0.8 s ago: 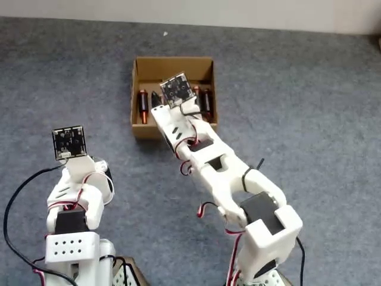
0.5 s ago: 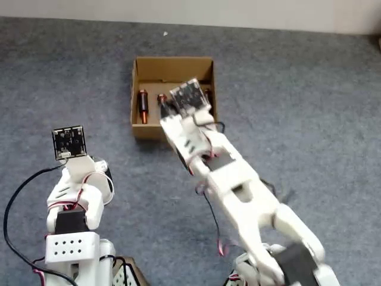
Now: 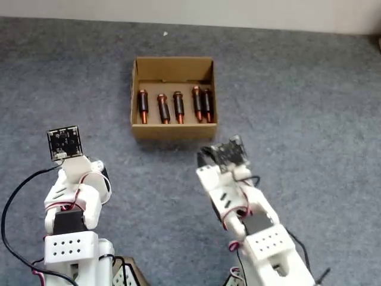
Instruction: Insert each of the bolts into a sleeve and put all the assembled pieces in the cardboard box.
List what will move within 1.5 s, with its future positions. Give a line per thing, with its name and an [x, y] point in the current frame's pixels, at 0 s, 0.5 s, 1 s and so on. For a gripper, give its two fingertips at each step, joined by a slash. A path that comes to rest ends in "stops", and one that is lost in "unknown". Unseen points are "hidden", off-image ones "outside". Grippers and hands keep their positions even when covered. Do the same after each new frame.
left gripper: [89, 160]/[93, 160] [88, 155]/[91, 154] [100, 176]/[103, 176] [112, 197]/[116, 198]
right gripper: [199, 153]/[202, 148] [212, 149]/[215, 147] [214, 175]/[218, 172] [217, 200]/[220, 197]

